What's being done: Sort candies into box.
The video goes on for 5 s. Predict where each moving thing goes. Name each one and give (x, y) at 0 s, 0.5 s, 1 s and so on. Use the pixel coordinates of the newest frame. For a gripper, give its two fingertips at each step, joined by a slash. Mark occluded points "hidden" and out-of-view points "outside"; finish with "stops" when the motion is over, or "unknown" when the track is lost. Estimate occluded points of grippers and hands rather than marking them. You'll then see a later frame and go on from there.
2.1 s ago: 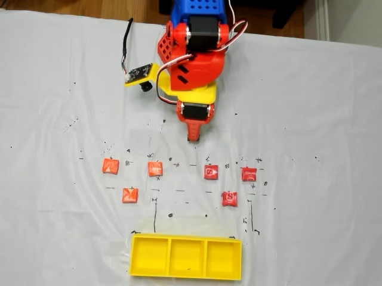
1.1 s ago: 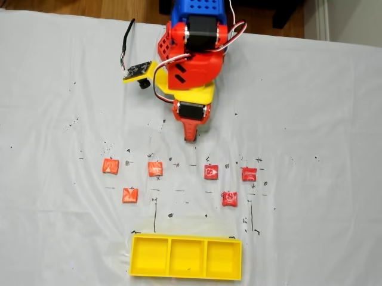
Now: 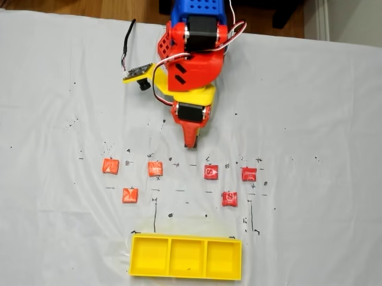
red wrapped candy: (249, 175) (249, 175) (249, 175) (249, 175) (249, 175) (249, 175) (249, 175) (249, 174) (249, 173) (241, 206) (234, 231)
gripper: (196, 141)/(196, 141) (209, 127)/(209, 127) (247, 135)/(247, 135) (274, 160)/(274, 160) (270, 175)/(301, 173) (268, 176)/(313, 173) (269, 177)/(315, 173) (271, 186)/(305, 184) (273, 187)/(286, 186) (263, 207)/(278, 205) (245, 259)/(261, 260)

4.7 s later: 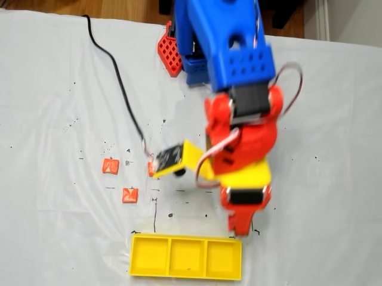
red wrapped candy: (236, 222) (233, 237) (230, 251) (221, 257) (216, 257) stops
red wrapped candy: hidden hidden hidden hidden hidden hidden hidden (230, 199) hidden hidden (217, 235)
gripper: (250, 231)/(266, 231) (246, 266)/(262, 267) (246, 276)/(261, 277) (245, 278)/(286, 281) (247, 265)/(248, 266) (251, 210)/(253, 210) (246, 212)/(279, 210) (247, 208)/(289, 205) (251, 218)/(291, 215) (252, 220)/(264, 219) (252, 228)/(267, 227)

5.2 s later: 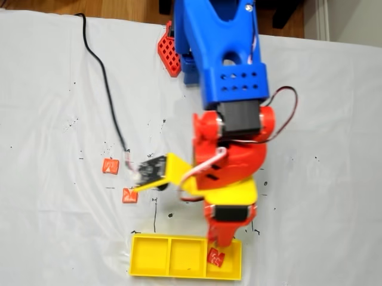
red wrapped candy: (217, 235) (184, 266) (184, 260) (187, 256) (189, 253) (192, 250) stops
gripper: (231, 242)/(246, 242) (201, 280)/(215, 282) (200, 277)/(214, 280) (204, 269)/(245, 275) (204, 253)/(220, 254) (218, 178)/(224, 177) (217, 175)/(260, 167) (225, 182)/(266, 174) (224, 193)/(237, 191) (202, 210)/(217, 209) (154, 269)/(171, 271)

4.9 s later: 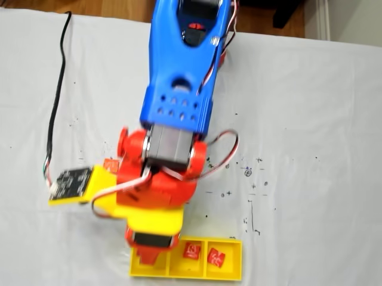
red wrapped candy: (145, 250) hidden hidden hidden (144, 259) stops
gripper: (157, 259)/(174, 261) (159, 271)/(175, 273) (163, 271)/(179, 273) (164, 269)/(216, 274) (148, 256)/(149, 256) (144, 207)/(144, 207) (145, 186)/(164, 185) (146, 174)/(183, 169) (151, 182)/(187, 177) (159, 187)/(195, 183) (161, 187)/(174, 186)

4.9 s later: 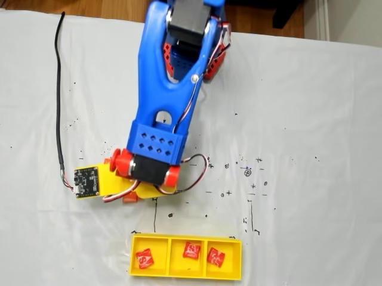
red wrapped candy: (216, 257) (216, 257) (216, 257) (216, 257) (216, 257) (215, 255) (214, 252) stops
orange wrapped candy: hidden hidden (197, 219) (221, 240) (223, 256) (223, 264) (221, 264) stops
gripper: (162, 186)/(174, 184) (159, 199)/(173, 198) (206, 228)/(222, 228) (236, 261)/(253, 260) (236, 274)/(252, 274) (237, 274)/(287, 274) (230, 260)/(232, 260) (175, 226)/(175, 226) (126, 214)/(137, 213) (127, 205)/(161, 199) (132, 209)/(175, 202)

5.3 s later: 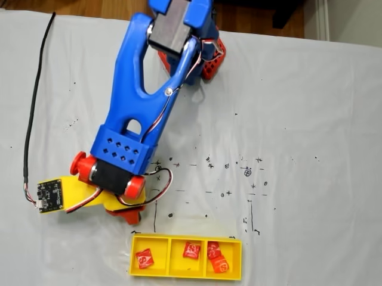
orange wrapped candy: hidden hidden hidden hidden (182, 243) (182, 254) (181, 265) (179, 259) stops
gripper: (133, 210)/(175, 203) (134, 212)/(148, 210) (132, 210)/(146, 208) (152, 241)/(168, 240) (193, 260)/(209, 260) (194, 269)/(209, 269) (194, 269)/(239, 269) (193, 267)/(206, 267) (155, 236)/(155, 236) (102, 185)/(102, 185) (99, 175)/(133, 171)

